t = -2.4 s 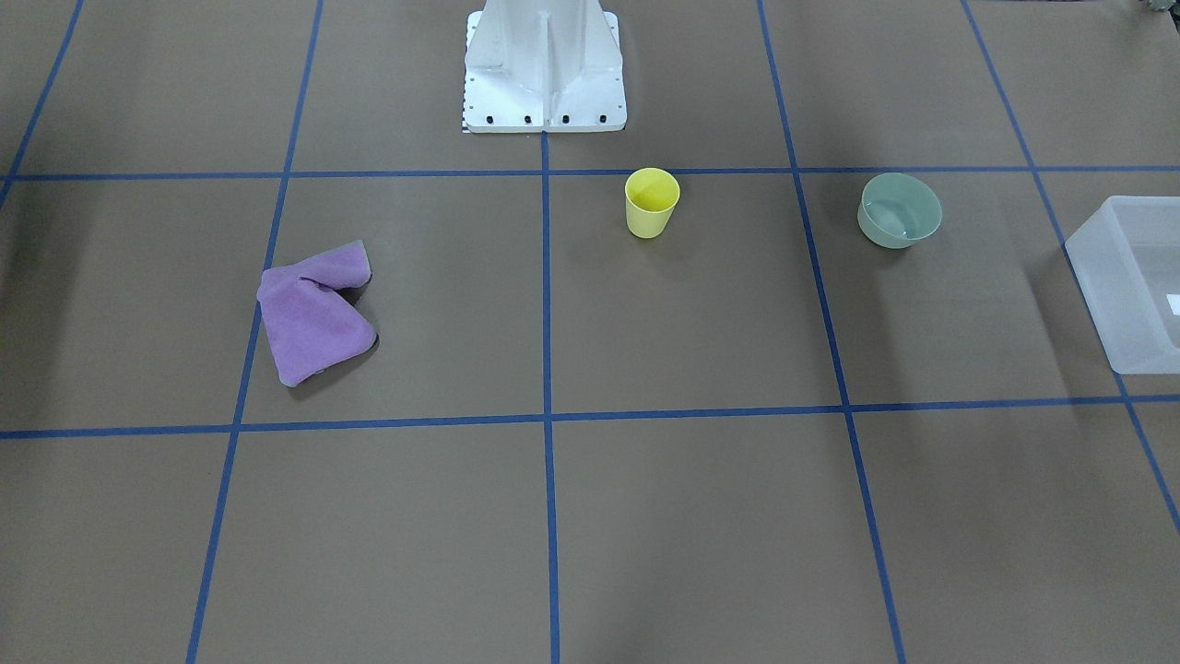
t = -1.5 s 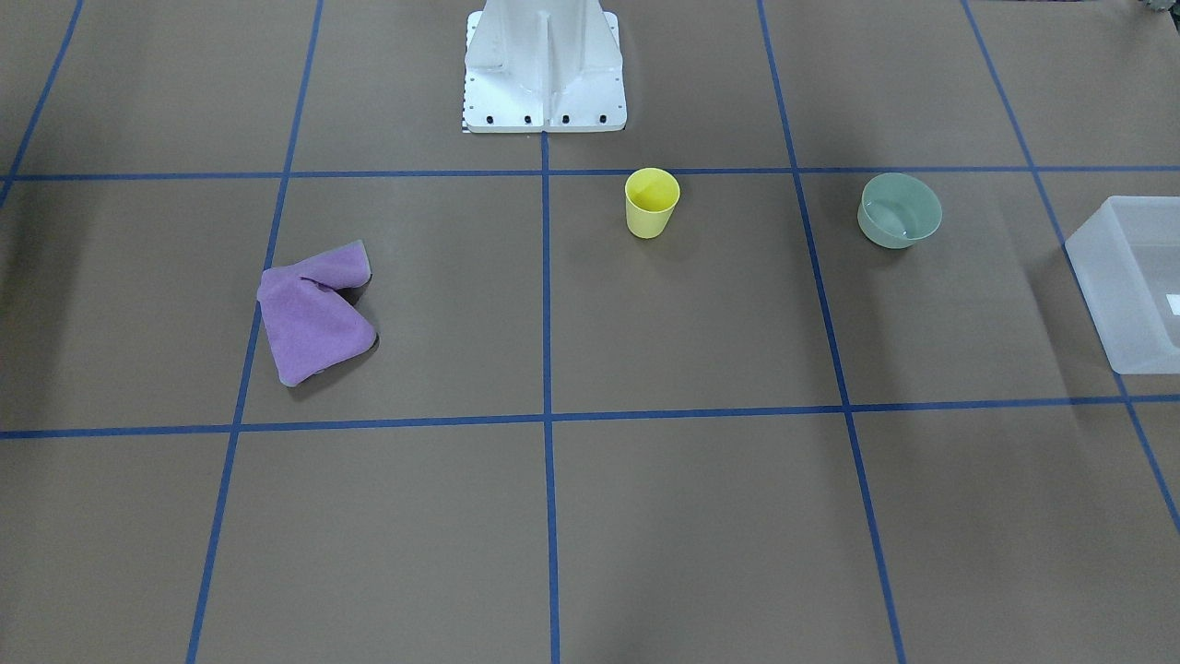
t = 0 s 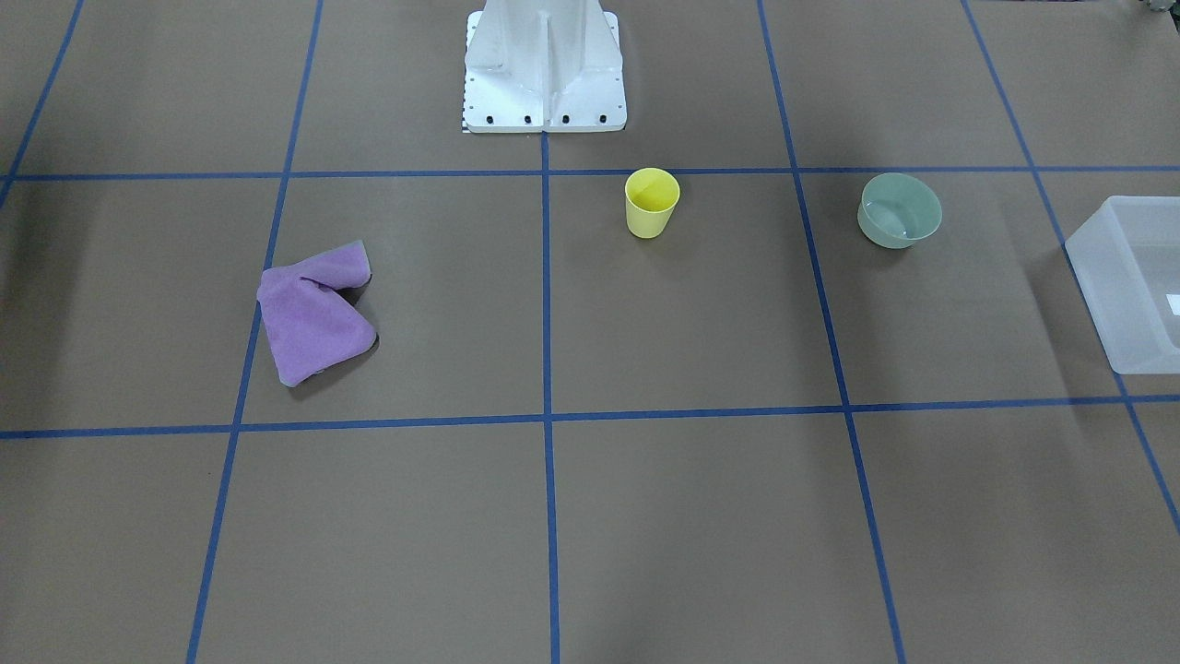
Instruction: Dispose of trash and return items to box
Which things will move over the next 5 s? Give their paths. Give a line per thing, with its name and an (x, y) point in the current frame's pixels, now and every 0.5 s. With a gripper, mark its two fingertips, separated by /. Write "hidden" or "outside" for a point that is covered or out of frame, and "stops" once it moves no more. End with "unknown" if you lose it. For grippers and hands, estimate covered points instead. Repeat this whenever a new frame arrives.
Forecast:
pale green bowl: (900, 210) (900, 210) (900, 210) (900, 210) (900, 210) (900, 210) (900, 210) (900, 210) (933, 216) (967, 221) (1000, 226)
robot's left gripper: outside outside outside/(1162, 245) (1127, 243)/(1057, 231) (1056, 237)/(992, 221) (997, 237)/(942, 220) (984, 243)/(936, 228) (969, 244)/(927, 230) (948, 240)/(924, 230) (938, 225)/(937, 224) (1026, 232)/(1024, 231)

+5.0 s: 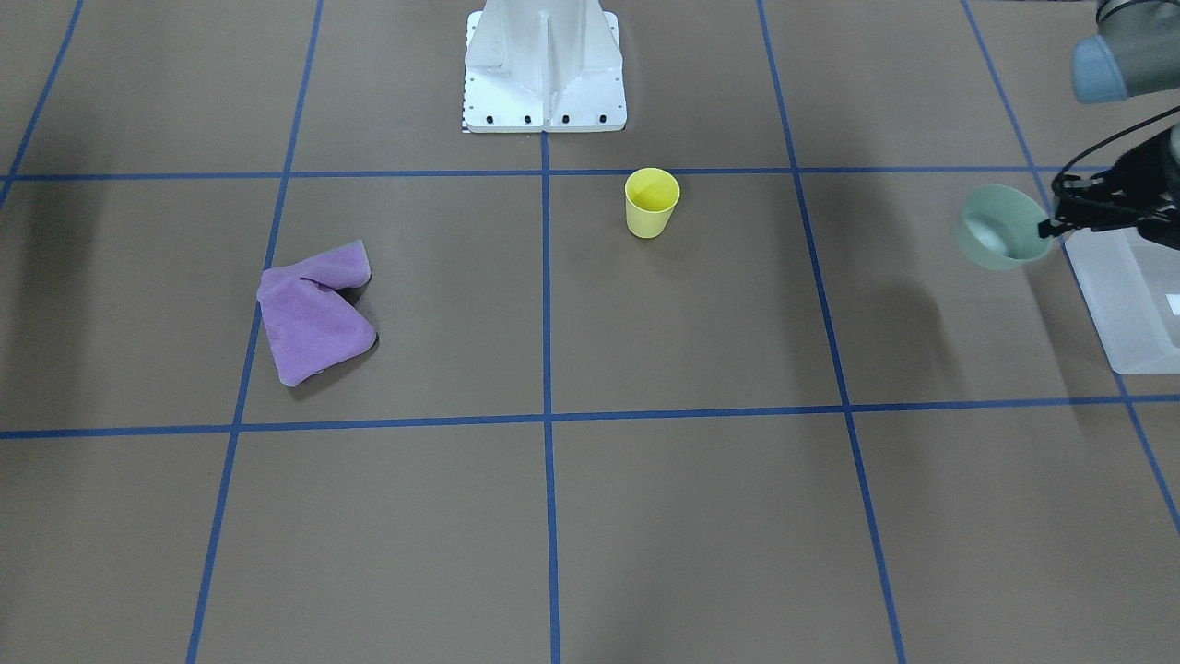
robot's left gripper: (1039, 235)/(1038, 234) outside outside outside outside outside outside (1103, 246)/(1072, 246) (858, 195)/(827, 196) (732, 197)/(701, 198) (711, 202)/(675, 202)

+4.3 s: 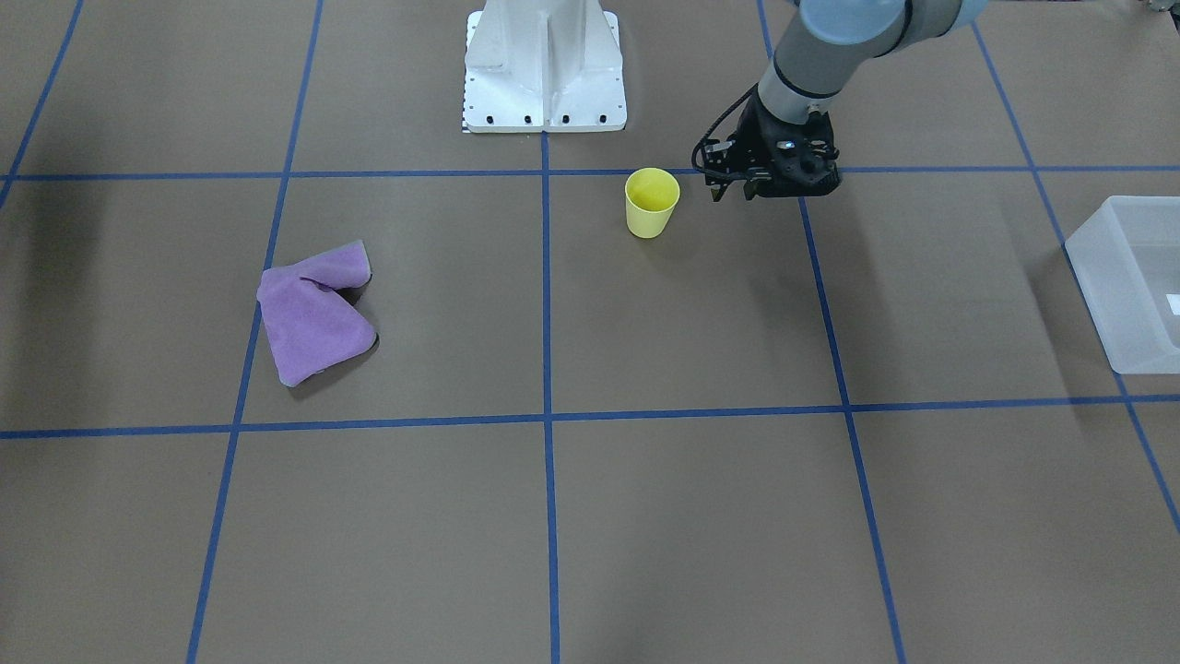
yellow cup: (651, 201) (651, 201) (650, 202) (649, 205) (647, 208) (676, 191) (842, 209) (1069, 245) hidden hidden hidden
robot's left gripper: (751, 197)/(721, 198) (716, 202)/(681, 203) (695, 197)/(660, 197) (689, 202)/(658, 203) (679, 206)/(670, 207) (691, 189)/(690, 189) (845, 189)/(843, 189) (1111, 246)/(1110, 246) outside outside outside

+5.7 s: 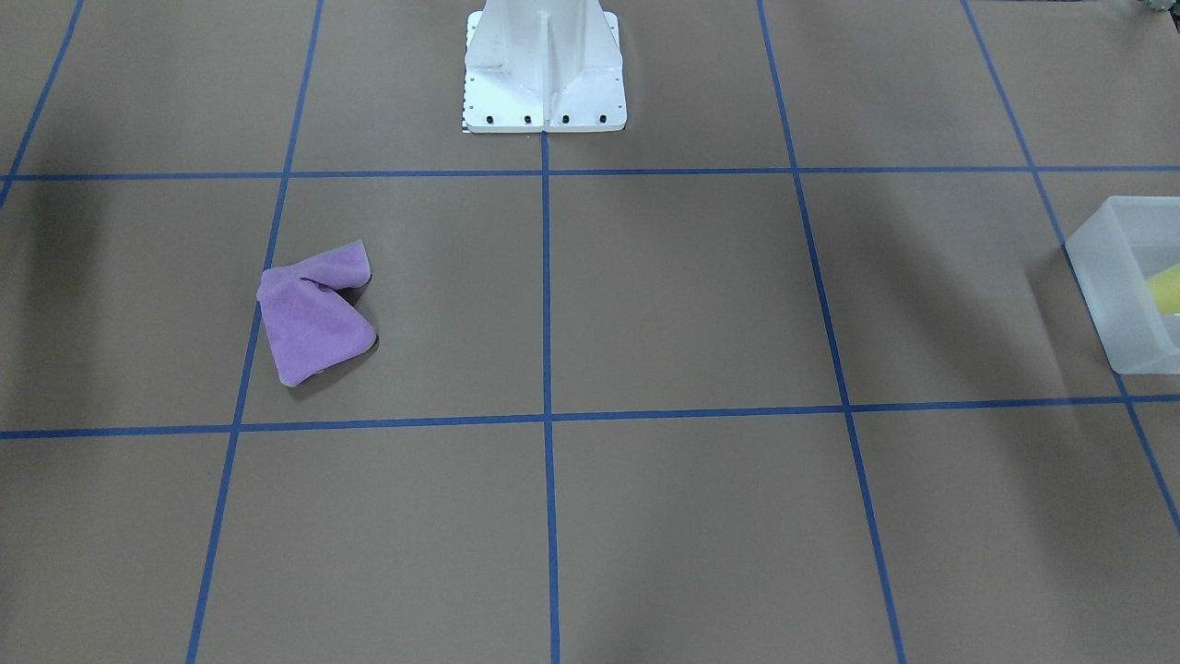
robot's left gripper: outside outside outside outside (1168, 306)/(1125, 302) (1139, 298)/(1096, 295) (1139, 294)/(1096, 291) (1138, 289)/(1095, 286) stops
robot's right gripper: outside outside outside outside (139, 301)/(66, 312) (288, 303)/(226, 300) (333, 308)/(275, 298) (344, 305)/(296, 297) (321, 302)/(317, 301) (235, 281)/(234, 280) outside

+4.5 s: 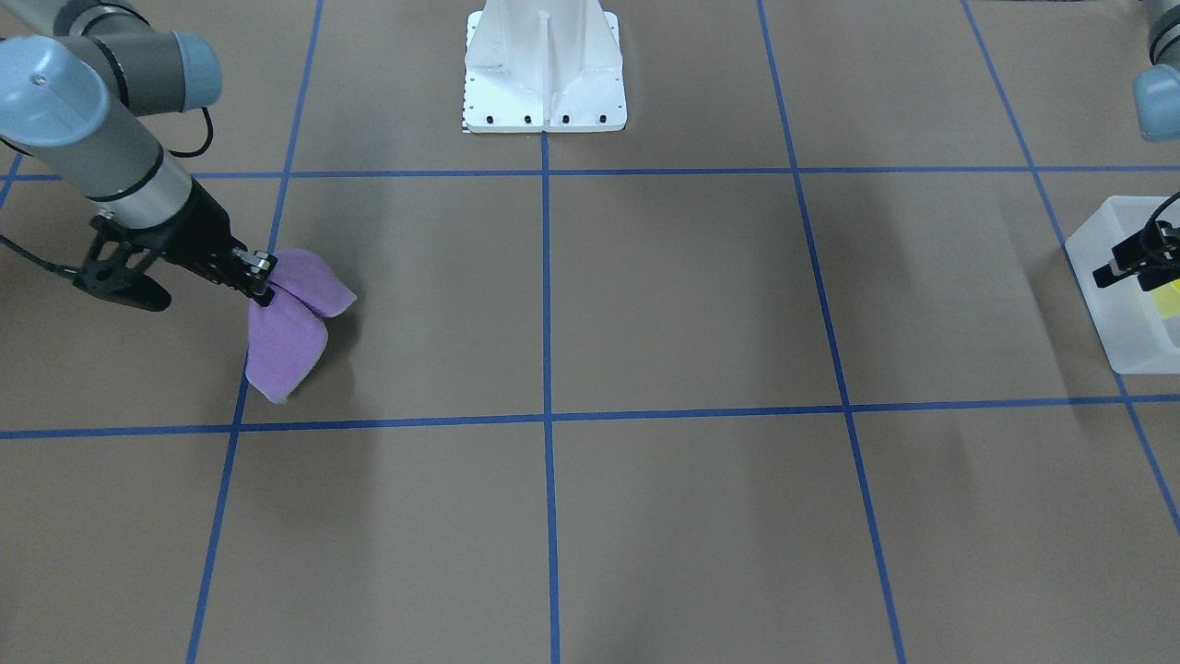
robot's left gripper: (1138, 287)/(1095, 283) (1137, 282)/(1094, 278) (1135, 281)/(1093, 277) (1136, 282)/(1093, 277) (1136, 282)/(1093, 277) (1138, 282)/(1094, 277) (1156, 287)/(1108, 280) outside/(1118, 282) outside/(1123, 269) outside/(1133, 256) outside/(1156, 258)
robot's right gripper: (242, 283)/(241, 283) outside outside outside outside outside outside (15, 286)/outside outside outside outside

